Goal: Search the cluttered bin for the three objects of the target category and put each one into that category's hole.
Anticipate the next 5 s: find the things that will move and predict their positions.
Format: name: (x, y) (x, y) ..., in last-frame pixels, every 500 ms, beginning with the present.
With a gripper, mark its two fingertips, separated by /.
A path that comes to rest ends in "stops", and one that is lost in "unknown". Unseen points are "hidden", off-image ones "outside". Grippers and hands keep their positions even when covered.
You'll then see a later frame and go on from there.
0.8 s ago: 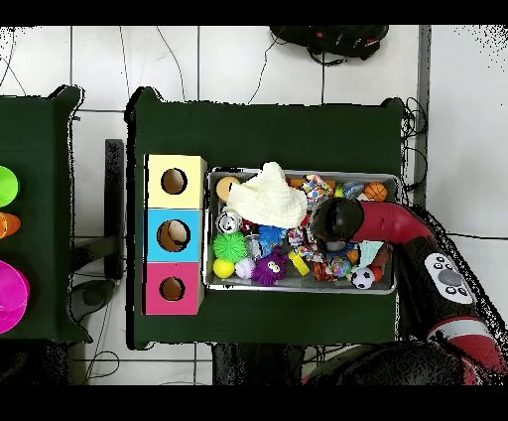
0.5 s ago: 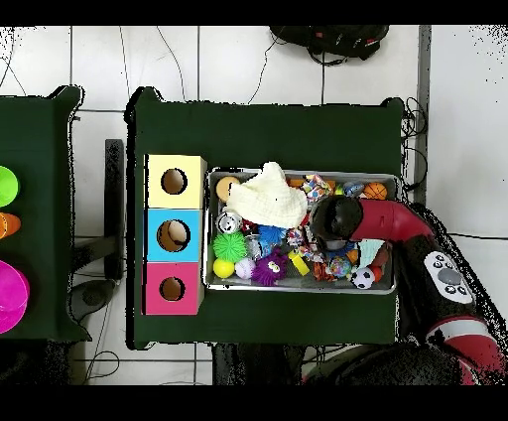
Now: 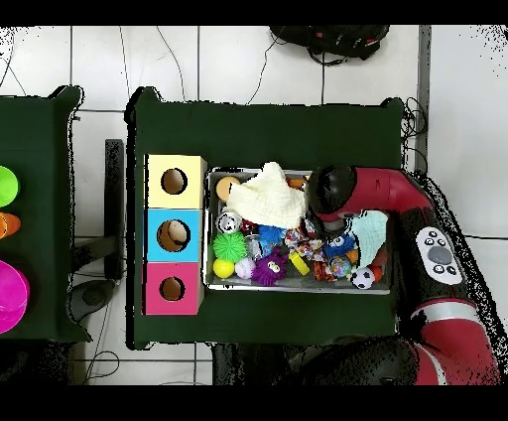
gripper: (319, 238)/(319, 238) (327, 222)/(327, 222) (330, 214)/(330, 214) (329, 203)/(329, 203) (321, 195)/(335, 194) (322, 195)/(336, 194) (329, 203)/(343, 201) (345, 216)/(361, 215) (367, 202)/(384, 198) (360, 217)/(377, 215) (343, 241)/(359, 242)

